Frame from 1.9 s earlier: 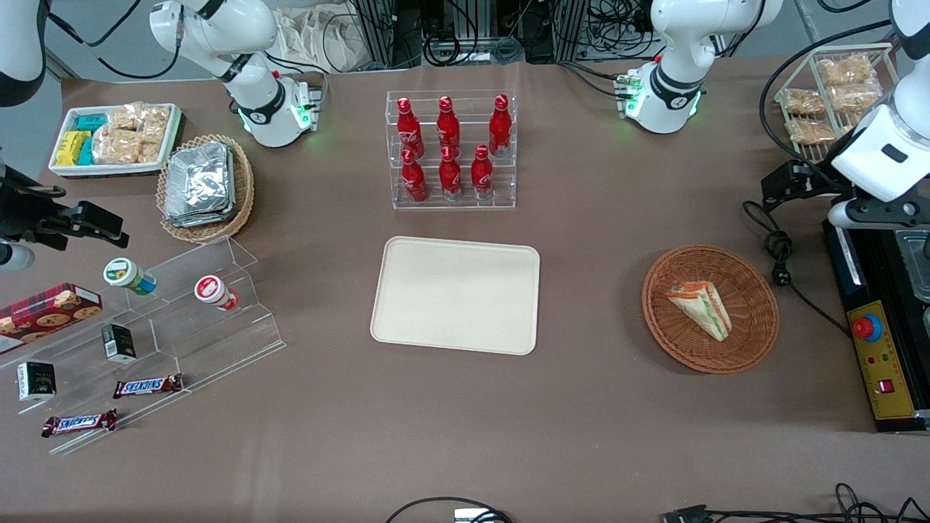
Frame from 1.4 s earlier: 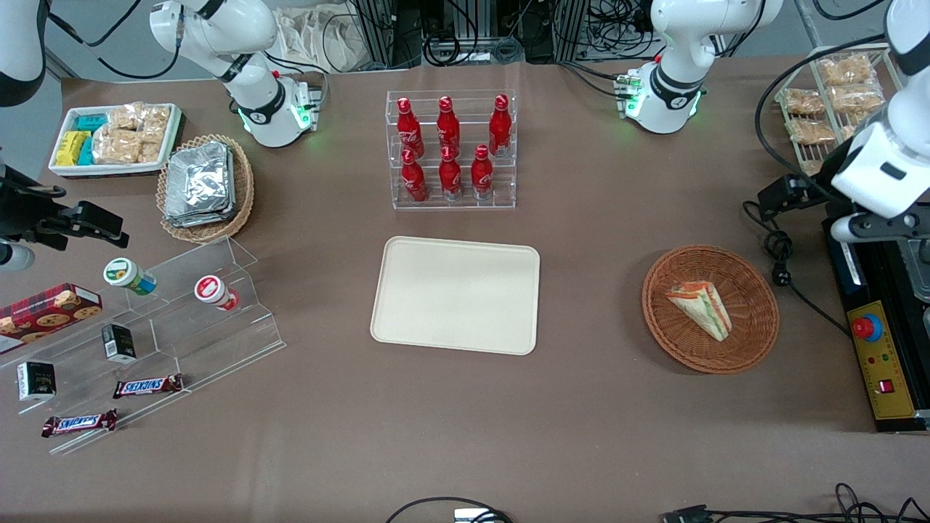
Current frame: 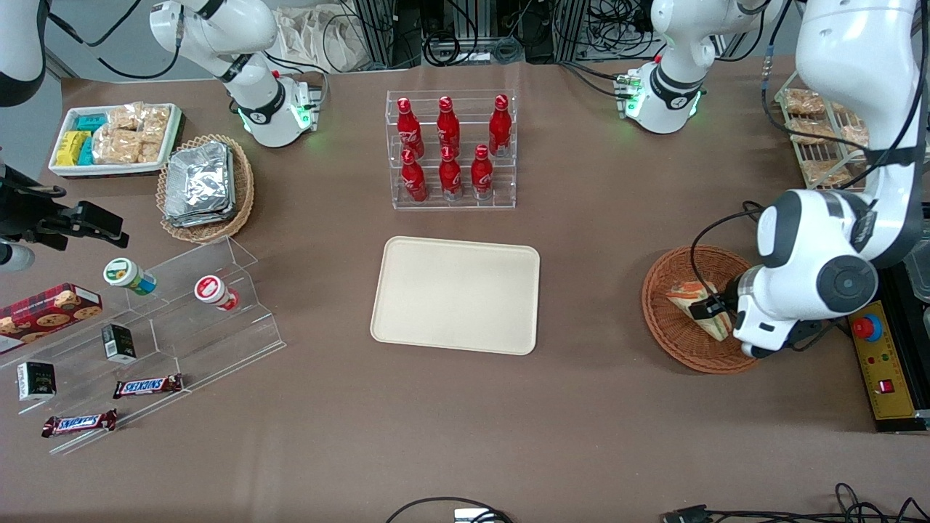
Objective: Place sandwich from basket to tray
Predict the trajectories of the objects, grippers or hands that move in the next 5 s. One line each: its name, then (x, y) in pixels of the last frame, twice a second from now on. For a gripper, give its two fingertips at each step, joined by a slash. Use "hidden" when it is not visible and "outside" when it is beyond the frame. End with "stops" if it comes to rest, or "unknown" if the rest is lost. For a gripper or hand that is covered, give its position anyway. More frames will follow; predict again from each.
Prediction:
wrapped triangular sandwich: (700, 308) (700, 308) (700, 308) (700, 308) (703, 308) (711, 298) (677, 294) (619, 297) (562, 300) (526, 303) (516, 301)
gripper: (697, 307)/(736, 288) (688, 313)/(725, 294) (699, 313)/(732, 293) (693, 312)/(725, 294) (696, 309)/(711, 300) (710, 300)/(718, 295) (684, 276)/(692, 274) (614, 267)/(622, 267) (551, 275)/(558, 276) (525, 287)/(531, 288) (518, 291)/(524, 293)

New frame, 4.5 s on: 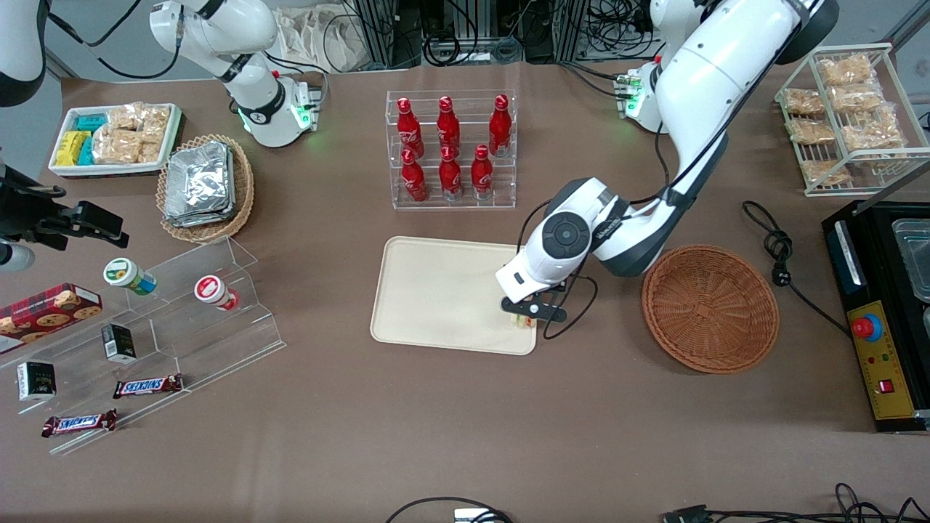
gripper: (524, 287)/(530, 288) (517, 291)/(524, 293) (508, 293)/(529, 296) (509, 298)/(550, 302) (566, 285)/(616, 284) (687, 246)/(752, 246) (737, 226)/(806, 229) (727, 206)/(793, 209) (750, 193)/(813, 195) (747, 193)/(810, 193) (766, 196)/(826, 194)

